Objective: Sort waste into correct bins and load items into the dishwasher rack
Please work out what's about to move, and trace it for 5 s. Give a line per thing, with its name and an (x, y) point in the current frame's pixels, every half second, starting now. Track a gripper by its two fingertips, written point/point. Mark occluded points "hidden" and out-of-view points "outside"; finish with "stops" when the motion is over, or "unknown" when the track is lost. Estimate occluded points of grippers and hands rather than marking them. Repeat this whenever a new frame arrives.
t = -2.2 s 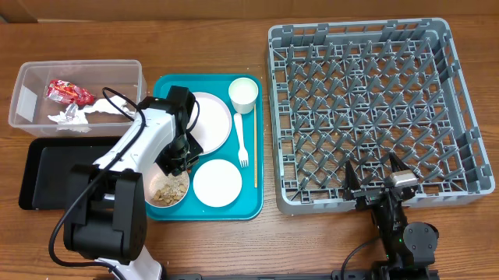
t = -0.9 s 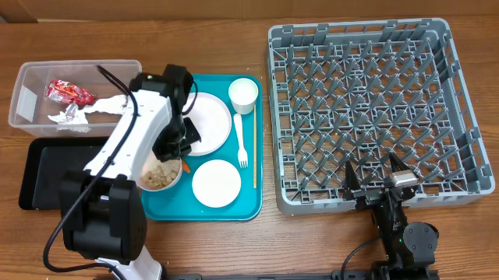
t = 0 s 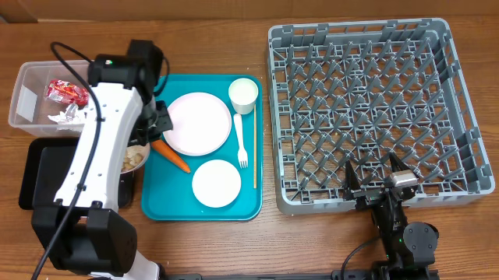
pink bowl: (126, 149) (103, 151) (89, 153) (88, 154) (88, 156) (97, 154) (107, 152) (79, 157) (68, 155) (70, 149) (80, 142)
rice and food scraps: (130, 156) (106, 158) (91, 160) (91, 163) (90, 166) (99, 171) (108, 176) (100, 185) (93, 187) (90, 186) (88, 186)
robot's left gripper: (148, 142)/(148, 142) (124, 142)/(124, 142) (99, 142)/(99, 142) (90, 160)/(90, 160) (103, 152)/(103, 152) (98, 151)/(99, 151) (115, 156)/(115, 156) (87, 166)/(87, 166) (81, 162)/(81, 162) (81, 158)/(81, 158) (93, 150)/(93, 150)

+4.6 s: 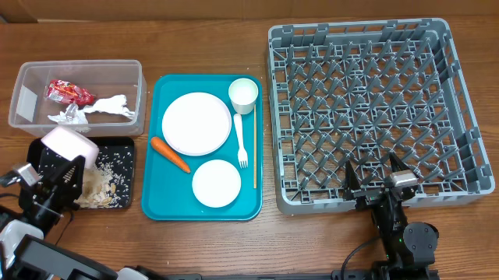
pink bowl: (70, 148) (83, 141) (88, 135) (137, 127) (165, 146) hidden hidden (172, 187) (175, 189) (178, 192) (178, 192)
white bowl: (217, 183) (217, 183) (217, 183) (217, 183) (217, 183) (217, 183) (217, 183) (221, 182) (227, 182) stops
robot's left gripper: (84, 156)/(85, 156) (91, 148)/(91, 148) (93, 134)/(93, 134) (151, 126)/(151, 126) (185, 160)/(185, 160) (199, 176)/(199, 176) (192, 186)/(193, 186) (193, 192)/(193, 192) (192, 192)/(196, 192) (200, 180)/(203, 180) (182, 136)/(194, 135)

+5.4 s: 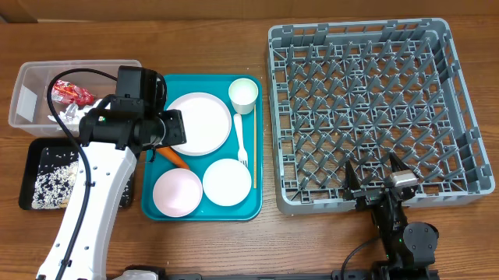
robot's left gripper: (160, 134)/(181, 130) (163, 145)/(169, 143) (170, 153)/(179, 150) (166, 119)/(183, 114) (183, 116)/(196, 112) (227, 91)/(240, 86) (228, 97)/(239, 92) (228, 90)/(240, 85) (228, 98)/(238, 95) (224, 99)/(234, 96) (225, 99)/(234, 96)

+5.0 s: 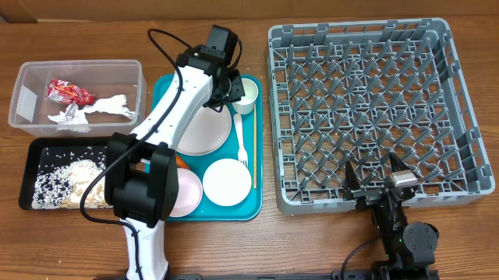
white cup: (243, 95) (243, 95) (243, 95) (241, 96) (225, 84) (256, 112) (276, 123) (279, 125) (280, 122) (283, 114) (287, 107)
robot's left gripper: (225, 99)/(234, 96) (226, 97)/(235, 94) (228, 98)/(235, 95) (231, 98)/(231, 98) (208, 86)/(208, 86) (237, 108)/(237, 108) (258, 116)/(258, 116) (260, 117)/(260, 117) (261, 115)/(261, 115) (264, 108)/(264, 108) (270, 95)/(270, 95)
robot's right gripper: (347, 163)/(389, 155) (347, 163)/(389, 155) (347, 163)/(389, 155) (347, 163)/(389, 155) (347, 163)/(389, 155) (347, 163)/(389, 155) (335, 170)/(375, 155) (320, 211)/(335, 173) (315, 191)/(319, 159) (308, 149)/(310, 123) (307, 155)/(307, 123)

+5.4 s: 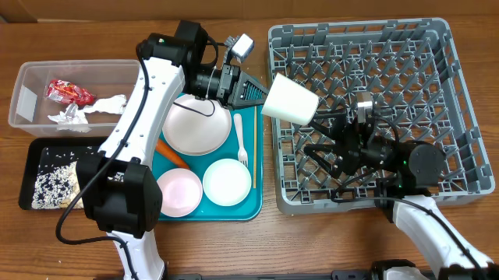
white cup: (289, 100) (289, 104) (290, 108) (299, 115) (299, 115) (299, 116) (306, 116) (310, 115) (322, 108) (335, 100) (351, 89)
robot's left gripper: (275, 97)/(275, 97) (273, 103)/(273, 103) (277, 105)/(277, 105) (284, 111)/(284, 111) (283, 113)/(283, 113) (282, 116)/(282, 116) (285, 119)/(285, 119) (288, 118)/(288, 118) (270, 110)/(270, 110) (248, 110)/(263, 105) (238, 95)/(258, 93)
robot's right gripper: (304, 147)/(307, 117) (305, 134)/(308, 102) (304, 134)/(308, 102) (305, 131)/(307, 104) (305, 131)/(307, 107) (306, 129)/(307, 107) (314, 126)/(314, 105) (321, 123)/(319, 102) (330, 116)/(329, 92) (344, 107)/(344, 87) (359, 97)/(360, 82)

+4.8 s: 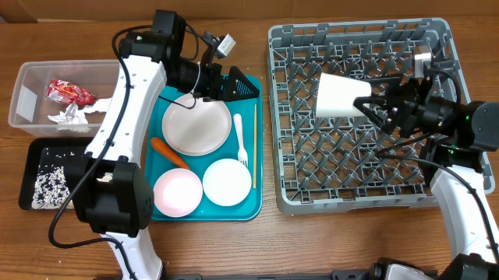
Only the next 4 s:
white cup: (342, 96) (364, 79) (385, 62) (389, 60) (378, 93) (387, 131) (392, 150) (391, 167) (388, 173)
robot's left gripper: (239, 95)/(258, 92) (221, 97)/(247, 98) (189, 96)/(223, 103) stops
robot's right gripper: (355, 100)/(357, 84) (375, 85)/(377, 76) (400, 61)/(406, 65) (390, 40)/(414, 44) (376, 91)/(400, 96) (380, 121)/(406, 126) (386, 136)/(411, 144) (386, 153)/(412, 163) (382, 158)/(407, 167)

